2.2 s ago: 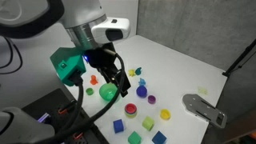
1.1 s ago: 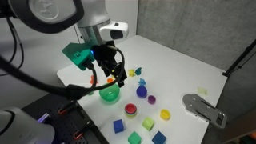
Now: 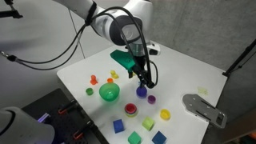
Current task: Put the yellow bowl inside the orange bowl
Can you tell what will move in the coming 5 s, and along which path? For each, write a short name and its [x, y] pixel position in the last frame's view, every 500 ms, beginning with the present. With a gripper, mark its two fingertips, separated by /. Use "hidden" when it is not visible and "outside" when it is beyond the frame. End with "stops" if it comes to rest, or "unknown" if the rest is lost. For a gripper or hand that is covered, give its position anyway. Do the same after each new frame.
small yellow bowl: [165, 114] [165, 114] [165, 114] [165, 114] [165, 114] [165, 114] [165, 114] [165, 114] [165, 115] [165, 114] [159, 114]
gripper: [141, 88]/[131, 79] [154, 95]/[144, 86] [162, 104]/[153, 94] [170, 112]/[161, 102] [171, 114]/[162, 104] [172, 125]/[165, 113] [173, 125]/[166, 114] [171, 125]/[166, 114] [168, 124]/[165, 117] [168, 118]/[167, 117] [165, 119]/[164, 118]

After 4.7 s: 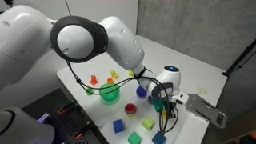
small yellow bowl: [165, 114] [156, 114] [143, 109] [133, 105] [131, 105] [129, 105] [129, 105] [130, 106] stops
gripper: [169, 119]/[168, 117] [161, 119]/[161, 117] [148, 112]/[147, 111] [135, 109]/[135, 107] [131, 108]/[130, 106] [131, 108]/[131, 107] [133, 112]/[132, 107] [138, 112]/[133, 101] [135, 106]/[131, 94] [132, 104]/[127, 93] [132, 109]/[127, 98]

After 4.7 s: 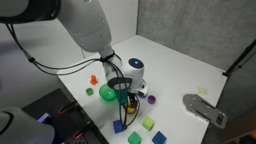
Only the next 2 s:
gripper: [132, 107]/[127, 96] [134, 110]/[129, 98] [136, 104]/[129, 94] [135, 89]/[127, 81] [129, 77]/[119, 69]

